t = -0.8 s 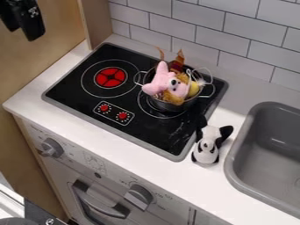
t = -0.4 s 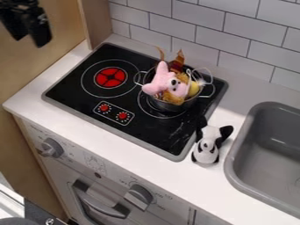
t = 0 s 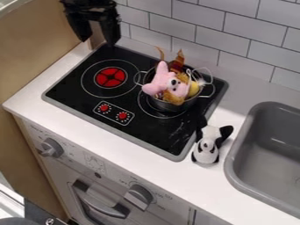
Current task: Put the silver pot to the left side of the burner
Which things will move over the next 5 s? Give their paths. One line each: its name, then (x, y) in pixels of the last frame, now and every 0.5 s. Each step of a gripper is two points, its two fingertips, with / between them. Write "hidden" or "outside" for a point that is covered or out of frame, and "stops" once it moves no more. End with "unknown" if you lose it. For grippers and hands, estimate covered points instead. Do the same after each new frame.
black robot gripper: (84, 40)/(112, 44) (91, 46)/(120, 47) (98, 52)/(127, 50) (104, 60)/(137, 61) (112, 68)/(148, 73) (120, 68)/(154, 74) (123, 65)/(156, 73) (119, 63)/(151, 68) (116, 61)/(147, 65) (118, 64)/(148, 70) (122, 70)/(154, 75)

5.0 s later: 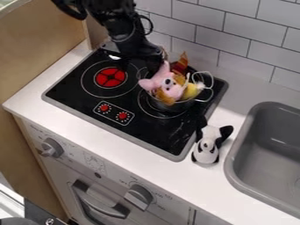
silver pot: (173, 88) (174, 89) (175, 89) (175, 97) (174, 103) (170, 97) (159, 89) (149, 85) (141, 81) (132, 77) (124, 75)
pink plush dog: (164, 84) (168, 86) (171, 87) (172, 94) (172, 99) (169, 95) (161, 89) (152, 85) (145, 81) (135, 79) (127, 77)
brown and yellow plush toy: (180, 79) (181, 79) (181, 78) (182, 86) (181, 91) (178, 88) (168, 81) (158, 76) (151, 71) (143, 68) (135, 66)
black robot gripper: (122, 70)/(154, 75) (127, 83)/(153, 84) (129, 88)/(153, 88) (131, 93)/(153, 92) (131, 96)/(150, 95) (132, 86)/(148, 90) (125, 74)/(139, 80) (119, 65)/(133, 72) (114, 59)/(129, 66) (108, 55)/(121, 62) (100, 52)/(113, 59)

